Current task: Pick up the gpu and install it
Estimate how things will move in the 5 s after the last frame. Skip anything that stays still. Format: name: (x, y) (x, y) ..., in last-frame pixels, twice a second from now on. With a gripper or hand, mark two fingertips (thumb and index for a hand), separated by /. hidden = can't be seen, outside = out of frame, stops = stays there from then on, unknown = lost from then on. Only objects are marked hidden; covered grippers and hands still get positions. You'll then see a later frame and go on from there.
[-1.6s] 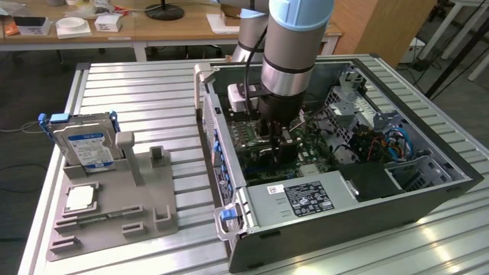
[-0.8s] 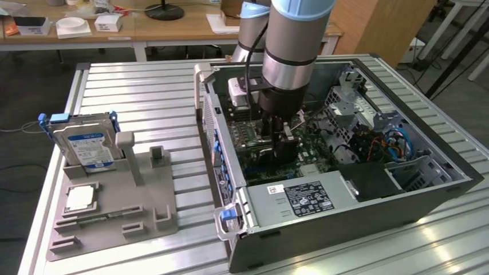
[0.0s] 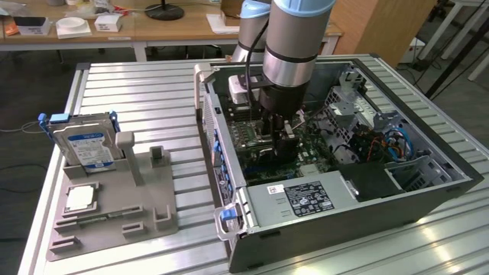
gripper: (265, 135)/(274, 157) (265, 135)/(274, 157) (266, 140)/(272, 154) (267, 143)/(270, 151) (269, 146)/(269, 148) stops

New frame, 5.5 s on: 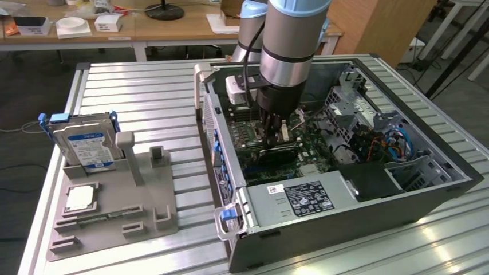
gripper: (267, 146)/(267, 147) (266, 147)/(267, 147) (266, 147)/(267, 147) (266, 147)/(266, 148) (266, 148)/(266, 149) (266, 149)/(266, 149) (262, 150)/(262, 150) (262, 150)/(262, 150) (261, 150)/(261, 150) (257, 151)/(257, 152) (255, 152)/(255, 152)

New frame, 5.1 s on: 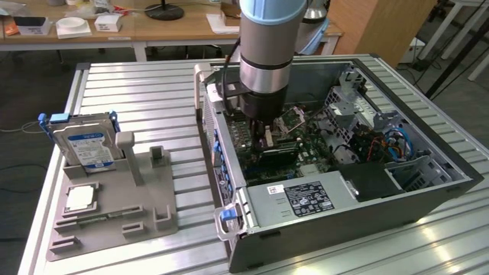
gripper: (255, 152)/(255, 152) (256, 147)/(256, 147) (258, 140)/(258, 140) (260, 133)/(260, 133) stops

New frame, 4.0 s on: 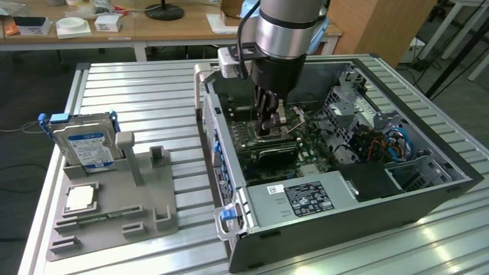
human hand: outside outside outside (233, 128)/(205, 114) (236, 123)/(206, 114) (240, 117)/(207, 114) outside outside outside outside outside

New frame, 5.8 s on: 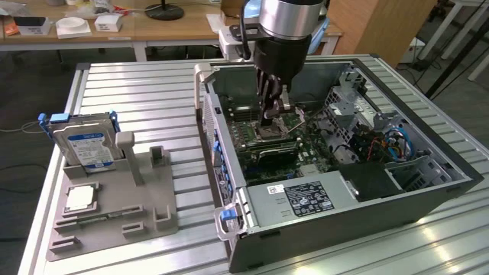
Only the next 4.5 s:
gripper: (263, 123)/(263, 124) (263, 122)/(263, 122) (263, 120)/(263, 120) (263, 115)/(263, 116) (264, 110)/(264, 110) (264, 103)/(264, 103) (265, 95)/(265, 95) (265, 90)/(265, 90) (266, 85)/(266, 86) (266, 83)/(266, 83)

